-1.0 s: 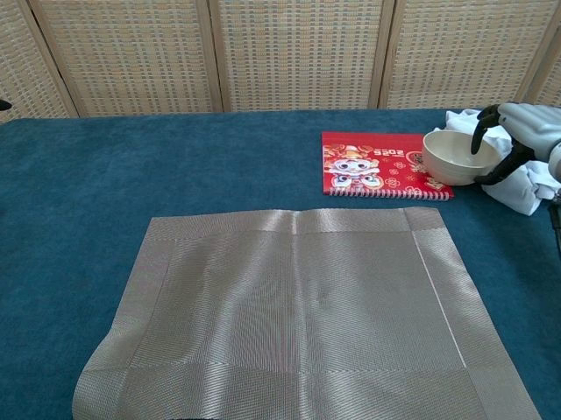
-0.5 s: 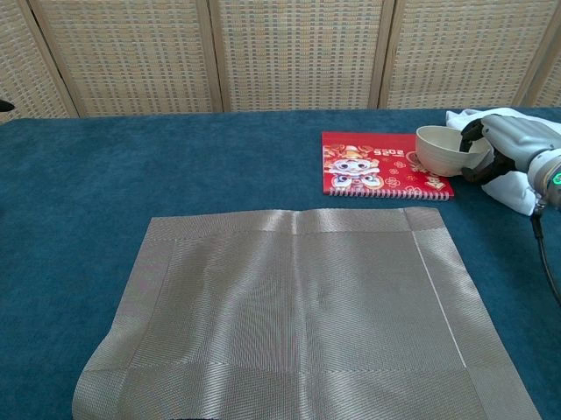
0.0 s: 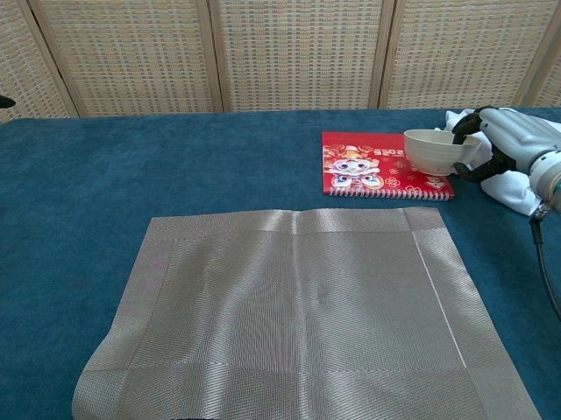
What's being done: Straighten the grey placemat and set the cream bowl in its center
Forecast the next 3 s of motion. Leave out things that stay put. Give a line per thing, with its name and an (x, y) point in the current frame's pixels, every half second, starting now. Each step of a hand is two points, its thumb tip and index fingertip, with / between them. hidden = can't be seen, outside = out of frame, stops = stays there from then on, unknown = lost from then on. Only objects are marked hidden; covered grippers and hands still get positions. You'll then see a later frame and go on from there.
cream bowl: (442, 152) (427, 164) (372, 195) (316, 236) (310, 254) (315, 259) (315, 259)
right robot hand: (456, 165)/(456, 146) (450, 178)/(448, 159) (402, 214)/(398, 194) (348, 260)/(343, 239) (371, 278)/(359, 239) (422, 280)/(395, 213) outside

